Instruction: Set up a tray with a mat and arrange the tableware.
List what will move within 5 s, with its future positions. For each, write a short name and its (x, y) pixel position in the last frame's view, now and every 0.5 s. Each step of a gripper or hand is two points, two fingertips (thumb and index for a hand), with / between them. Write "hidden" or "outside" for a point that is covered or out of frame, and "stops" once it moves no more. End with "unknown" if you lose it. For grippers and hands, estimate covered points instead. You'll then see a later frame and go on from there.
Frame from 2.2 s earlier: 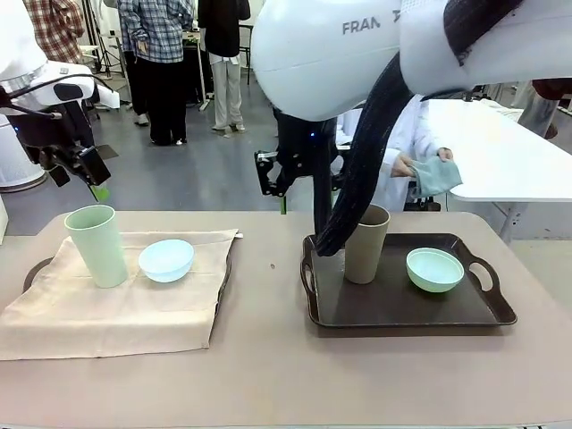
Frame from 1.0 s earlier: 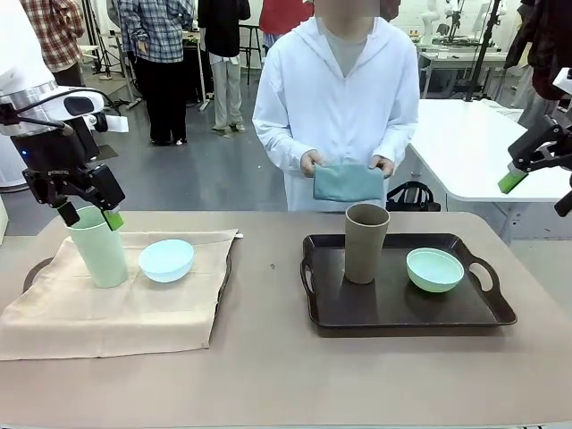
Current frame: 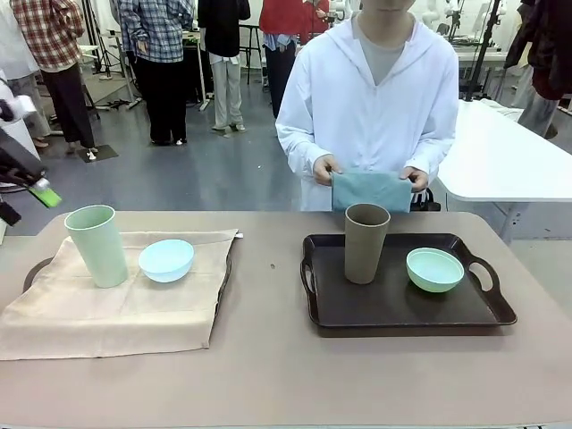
teal cloth mat: (371, 191) (373, 193) (366, 192) (345, 191) (342, 190) (358, 188) (354, 184) (350, 184) (359, 184) (363, 181) (356, 174)
hand on the left: (340, 172)/(334, 177) (342, 171)/(337, 178) (335, 168)/(330, 175) (328, 161)/(325, 167) (341, 153)/(344, 159) (353, 151)/(358, 160) (355, 145)/(354, 155) (344, 147)/(339, 157) (325, 149)/(323, 160) (299, 145)/(299, 156) (321, 129)/(320, 139)
hand on the right: (401, 176)/(409, 181) (405, 178)/(412, 182) (398, 177)/(405, 182) (381, 176)/(383, 181) (373, 169)/(369, 177) (373, 156)/(375, 165) (370, 147)/(372, 158) (365, 147)/(367, 156) (390, 149)/(397, 158) (433, 146)/(439, 156) (411, 141)/(417, 155)
robot's left gripper: (49, 204)/(15, 222) outside outside outside outside (9, 156)/(2, 192) (104, 184)/(91, 187) (192, 249)/(184, 221) (200, 252)/(192, 223) (225, 258)/(221, 227) (292, 273)/(298, 240)
robot's right gripper: outside outside outside outside outside outside outside/(568, 176) (544, 230)/(490, 214) (536, 234)/(484, 218) (524, 229)/(473, 215) (502, 246)/(454, 238)

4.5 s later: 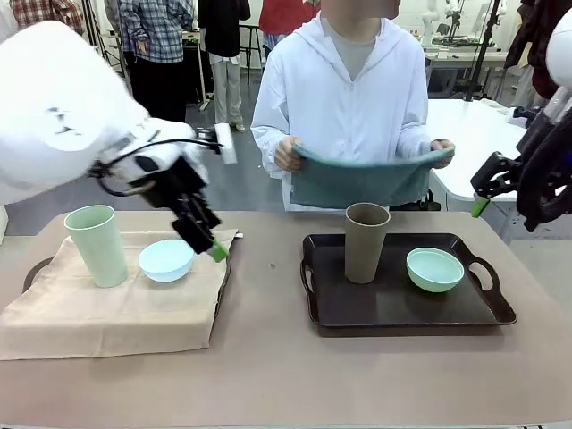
brown cup: (366, 243) (366, 243) (366, 243) (366, 243) (366, 243) (366, 243) (369, 244) (373, 244) (376, 245) stops
teal cloth mat: (363, 181) (356, 174) (349, 167) (344, 162) (348, 168) (352, 174) (349, 177) (346, 179) (345, 181) (346, 181) (354, 190)
hand on the left: (299, 145)/(299, 156) (321, 129)/(320, 139) (343, 113)/(340, 122) (359, 102)/(355, 110) (352, 114)/(349, 121) (346, 125)/(344, 131) (350, 125)/(347, 133) (353, 126)/(350, 135) (352, 129)/(348, 138) (342, 135)/(341, 142) (307, 142)/(307, 148)
hand on the right: (433, 146)/(439, 156) (411, 141)/(417, 155) (388, 137)/(395, 154) (372, 133)/(380, 151) (381, 133)/(388, 144) (390, 132)/(396, 136) (378, 132)/(380, 138) (367, 131)/(365, 141) (363, 134)/(359, 144) (371, 142)/(368, 150) (408, 148)/(408, 156)
robot's left gripper: (225, 258)/(221, 227) (292, 273)/(298, 240) (327, 259)/(328, 230) (334, 255)/(333, 227) (333, 246)/(331, 220) (334, 255)/(333, 232) (339, 267)/(340, 244) (349, 278)/(351, 253) (356, 273)/(357, 249) (369, 275)/(370, 250) (375, 276)/(376, 250)
robot's right gripper: (524, 229)/(473, 215) (502, 246)/(454, 238) (495, 254)/(447, 246) (496, 255)/(448, 247) (492, 264)/(445, 257) (495, 266)/(450, 259) (491, 270)/(446, 263) (480, 273)/(437, 266) (476, 274)/(434, 267) stops

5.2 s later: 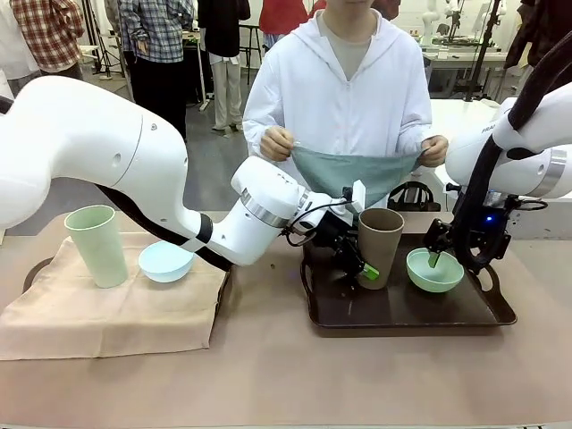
brown cup: (379, 248) (379, 246) (378, 230) (376, 214) (376, 197) (378, 177) (381, 156) stops
light green bowl: (434, 270) (434, 270) (443, 256) (452, 241) (462, 226) (476, 209) (490, 192) stops
teal cloth mat: (354, 183) (359, 160) (359, 158) (358, 156) (362, 162) (387, 201) (411, 240) (409, 281) (408, 297) stops
hand on the left: (293, 141)/(292, 147) (281, 114)/(277, 122) (281, 110)/(277, 117) (282, 105)/(277, 112) (285, 111)/(281, 119) (300, 162)/(299, 171) (316, 213)/(316, 223) (303, 231)/(298, 247) (306, 227)/(299, 243) (302, 205)/(298, 216) (286, 213)/(283, 225)
hand on the right: (423, 146)/(422, 156) (441, 111)/(439, 119) (443, 108)/(442, 116) (446, 104)/(445, 113) (456, 112)/(455, 121) (490, 163)/(492, 173) (525, 214)/(528, 225) (490, 233)/(505, 252) (451, 229)/(467, 237) (425, 207)/(431, 215) outside
robot's left gripper: (377, 277)/(377, 251) (382, 268)/(382, 263) (381, 270)/(381, 256) (380, 268)/(380, 247) (377, 222)/(374, 200) (383, 188)/(376, 160) (381, 195)/(375, 168) stops
robot's right gripper: (474, 273)/(432, 266) (463, 276)/(437, 271) (455, 276)/(444, 275) (452, 273)/(451, 273) (498, 221)/(496, 221) (519, 195)/(517, 194) stops

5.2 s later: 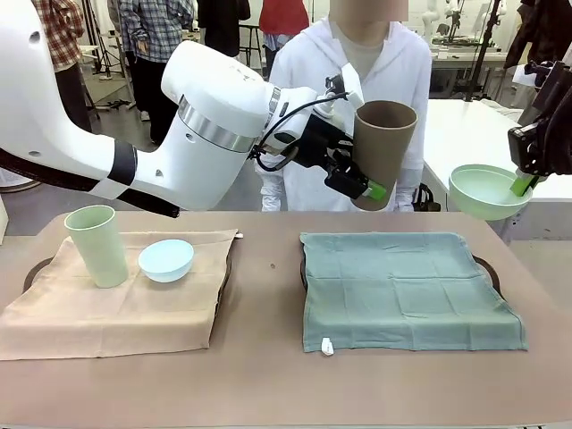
brown cup: (382, 155) (364, 181) (349, 212) (352, 215) (365, 233) (363, 237) (362, 242) (362, 245) (360, 245) stops
light green bowl: (490, 192) (472, 205) (446, 232) (446, 232) (433, 248) (426, 264) (421, 271) stops
robot's left gripper: (383, 193)/(376, 166) (367, 216)/(362, 192) (356, 244)/(354, 223) (358, 247)/(357, 225) (366, 267)/(368, 243) (363, 269)/(365, 246) (363, 273)/(365, 249) (361, 275)/(363, 248) (350, 265)/(350, 241) (314, 274)/(314, 251) (262, 238)/(248, 217)
robot's right gripper: (520, 194)/(518, 194) (500, 208)/(498, 208) (471, 235)/(469, 235) (471, 236)/(469, 235) (456, 250)/(454, 250) (447, 268)/(446, 268) (443, 272)/(442, 272) (455, 266)/(431, 266) (475, 247)/(442, 247) (502, 232)/(471, 231) (539, 211)/(505, 211)

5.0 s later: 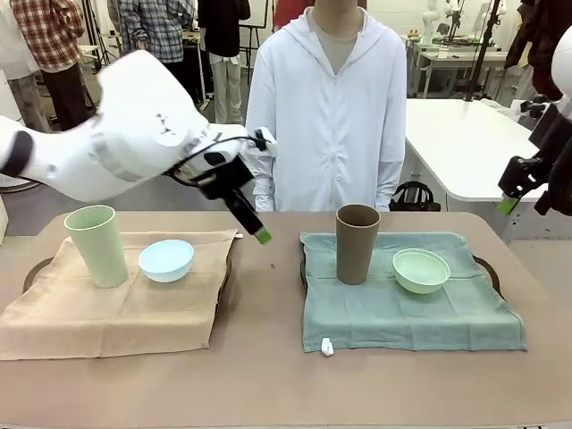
robot's left gripper: (262, 238)/(248, 217) (208, 207)/(172, 195) (204, 207)/(165, 196) (206, 208)/(167, 197) (172, 212)/(132, 208) (33, 200)/outside outside outside outside outside outside
robot's right gripper: (539, 211)/(505, 211) (531, 219)/(498, 219) (535, 213)/(502, 212) (535, 213)/(502, 212) (566, 218)/(531, 215) outside outside outside outside outside outside

